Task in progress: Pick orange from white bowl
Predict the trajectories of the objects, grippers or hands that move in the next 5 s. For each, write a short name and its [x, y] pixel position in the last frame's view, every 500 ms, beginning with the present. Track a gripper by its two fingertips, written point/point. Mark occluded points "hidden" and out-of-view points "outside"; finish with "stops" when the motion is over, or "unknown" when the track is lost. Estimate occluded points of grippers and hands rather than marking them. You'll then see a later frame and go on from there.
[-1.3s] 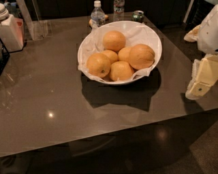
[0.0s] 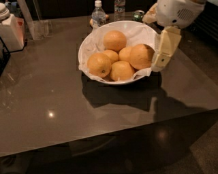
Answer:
robot gripper: [155, 69]/[144, 21] [151, 71]/[144, 25] [147, 72]/[143, 28] [144, 73]/[142, 32] [143, 73]/[141, 38] [144, 73]/[143, 38] [149, 71]/[149, 28] [150, 67]/[151, 27] [146, 66]/[148, 30] [145, 69]/[147, 30] [142, 67]/[144, 29]

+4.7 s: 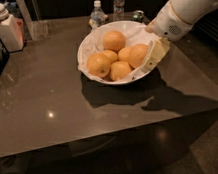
large orange: [142, 56] [142, 56] [142, 56] [142, 56] [141, 56] [141, 56] [142, 56] [143, 57] [145, 56] [149, 50] [153, 43]
robot gripper: [144, 70]/[146, 30] [141, 66]/[142, 29] [139, 62]/[140, 27] [141, 67]/[142, 33] [141, 69]/[143, 40] [141, 70]/[143, 46] [141, 70]/[144, 50] [141, 70]/[145, 50] [143, 70]/[146, 50] [147, 66]/[150, 42] [151, 63]/[153, 35]

